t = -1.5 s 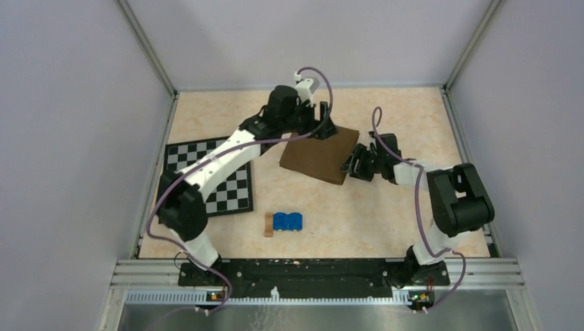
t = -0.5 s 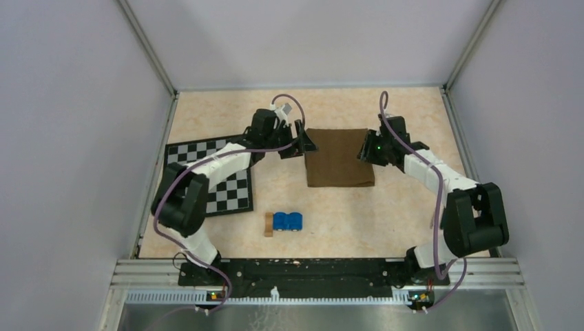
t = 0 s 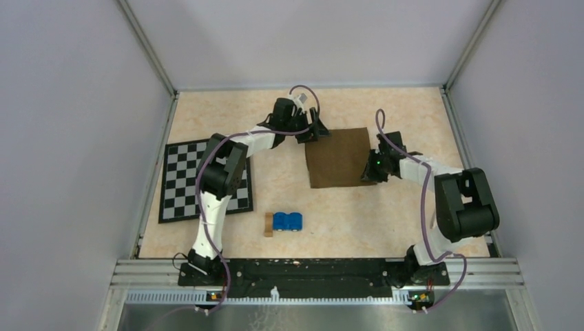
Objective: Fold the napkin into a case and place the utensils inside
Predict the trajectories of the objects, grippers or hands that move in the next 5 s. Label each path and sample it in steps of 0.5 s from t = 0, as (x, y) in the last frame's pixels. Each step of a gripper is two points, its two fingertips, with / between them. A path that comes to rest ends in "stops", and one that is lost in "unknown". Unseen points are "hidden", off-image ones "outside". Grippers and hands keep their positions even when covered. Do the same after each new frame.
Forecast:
robot's left gripper: (318, 139)/(330, 134) (311, 144)/(325, 140) (253, 130)/(268, 121) (261, 159)/(275, 149) (265, 163)/(278, 154) (295, 177)/(305, 168) (313, 180)/(320, 167) (317, 172)/(326, 161) (322, 172)/(328, 161) (326, 178)/(329, 165) (307, 182)/(316, 170)
robot's right gripper: (363, 179)/(364, 179) (350, 172)/(365, 171) (313, 179)/(325, 174) (320, 184)/(329, 179) (327, 181)/(327, 181) (331, 177)/(331, 177) (330, 179)/(330, 179) (330, 178)/(330, 178) (330, 178)/(330, 178) (326, 177)/(331, 176) (325, 183)/(335, 180)

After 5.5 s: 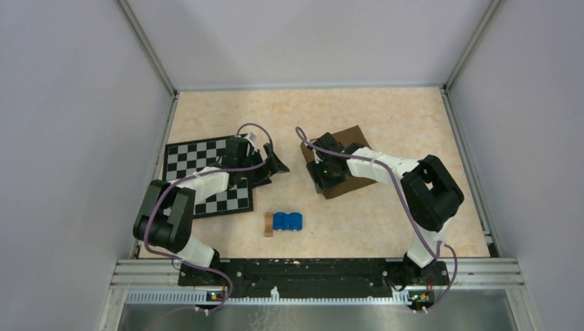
brown napkin: (341, 162) (342, 162) (342, 162) (342, 162) (342, 163) (340, 165) (333, 169) (327, 174) stops
robot's left gripper: (273, 181)/(289, 170) (270, 182)/(287, 173) (281, 181)/(295, 169) (303, 168)/(311, 152) (302, 152)/(309, 141) (305, 148)/(306, 147) (287, 154)/(287, 154) (294, 154)/(294, 154) (300, 156)/(300, 156) (300, 153)/(300, 153) (296, 155)/(296, 155)
robot's right gripper: (319, 191)/(330, 186) (323, 192)/(331, 188) (327, 187)/(327, 187) (327, 185)/(327, 185) (325, 181)/(326, 180) (325, 182)/(325, 182) (307, 192)/(307, 192) (315, 198)/(315, 198) (321, 200)/(324, 200) (317, 185)/(330, 184) (299, 180)/(315, 175)

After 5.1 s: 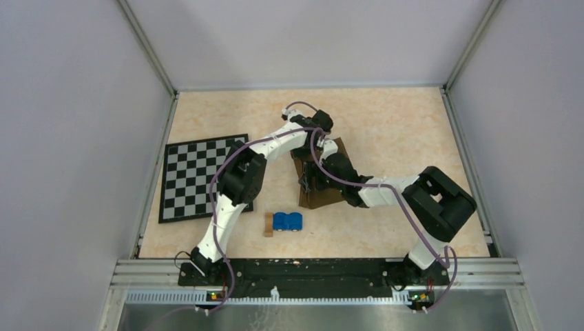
brown napkin: (325, 173) (325, 173) (325, 174) (325, 175) (332, 176) (334, 177) (336, 178) (338, 178) (341, 178) stops
robot's left gripper: (296, 156)/(296, 156) (296, 156)/(296, 156) (298, 156)/(298, 156) (294, 159)/(294, 159) (303, 158)/(303, 158) (303, 161)/(303, 161) (302, 161)/(302, 161) (306, 160)/(309, 159) (308, 158)/(322, 152) (302, 154)/(314, 151) (302, 160)/(317, 159)
robot's right gripper: (300, 180)/(316, 175) (309, 177)/(313, 176) (308, 180)/(315, 178) (306, 184)/(321, 178) (301, 194)/(317, 184) (302, 188)/(316, 180) (311, 179)/(311, 179) (317, 181)/(318, 181) (326, 181)/(326, 181) (334, 183)/(335, 183) (334, 182)/(334, 182)

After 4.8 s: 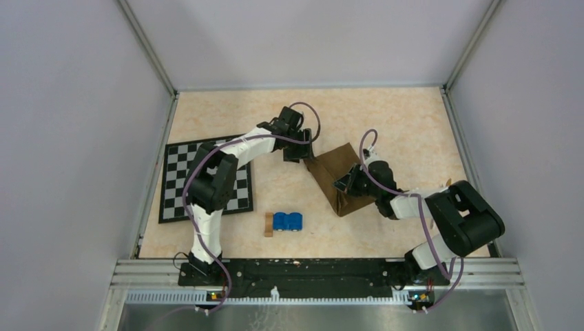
brown napkin: (345, 178) (345, 178) (345, 178) (345, 178) (331, 179) (332, 178) (338, 177) (342, 177) (348, 177) stops
robot's left gripper: (301, 161)/(314, 160) (302, 160)/(316, 155) (304, 161)/(316, 154) (308, 160)/(309, 160) (290, 168)/(290, 168) (301, 157)/(302, 156) (292, 162)/(312, 154) (298, 162)/(314, 158) (312, 158)/(314, 158) (322, 159)/(324, 158) (323, 160)/(326, 159)
robot's right gripper: (334, 182)/(334, 182) (334, 182)/(334, 182) (334, 183)/(334, 183) (333, 184)/(333, 184) (317, 189)/(317, 189) (324, 185)/(324, 185) (330, 182)/(330, 182) (338, 184)/(338, 184) (343, 182)/(343, 182) (339, 181)/(341, 182) (331, 152)/(340, 153)

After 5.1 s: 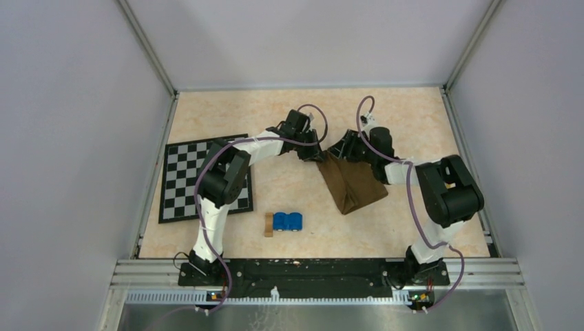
robot's left gripper: (323, 160)/(326, 160) (323, 160)/(326, 159) (318, 157)/(322, 156) (323, 151)/(323, 151) (325, 156)/(325, 156) (325, 156)/(325, 156) (325, 156)/(325, 156) (325, 156)/(325, 156) (325, 156)/(325, 156) (327, 156)/(331, 154) (326, 146)/(339, 139)
robot's right gripper: (329, 149)/(338, 150) (327, 153)/(331, 154) (330, 152)/(330, 152) (331, 151)/(331, 151) (330, 149)/(330, 149) (326, 160)/(337, 160) (331, 183)/(345, 184) (345, 190)/(359, 194) (348, 195)/(350, 195) (354, 189)/(354, 189) (356, 189)/(356, 189)

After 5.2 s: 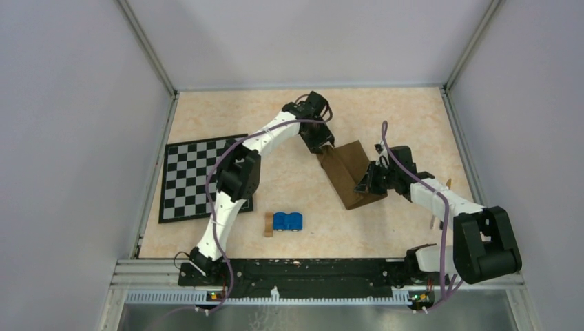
brown napkin: (353, 174) (353, 174) (353, 174) (353, 174) (358, 175) (364, 177) stops
robot's left gripper: (323, 153)/(333, 146) (326, 158)/(333, 153) (333, 154)/(337, 151) (334, 154)/(334, 154) (339, 152)/(339, 152) (349, 153)/(349, 153) (357, 153)/(357, 153) stops
robot's right gripper: (356, 189)/(356, 189) (355, 189)/(356, 189) (356, 190)/(356, 190) (356, 189)/(356, 189) (358, 192)/(358, 192) (362, 195)/(362, 195) (359, 194)/(367, 197) (365, 163)/(366, 163) (364, 162)/(364, 162) (365, 161)/(367, 162) (347, 179)/(348, 180)

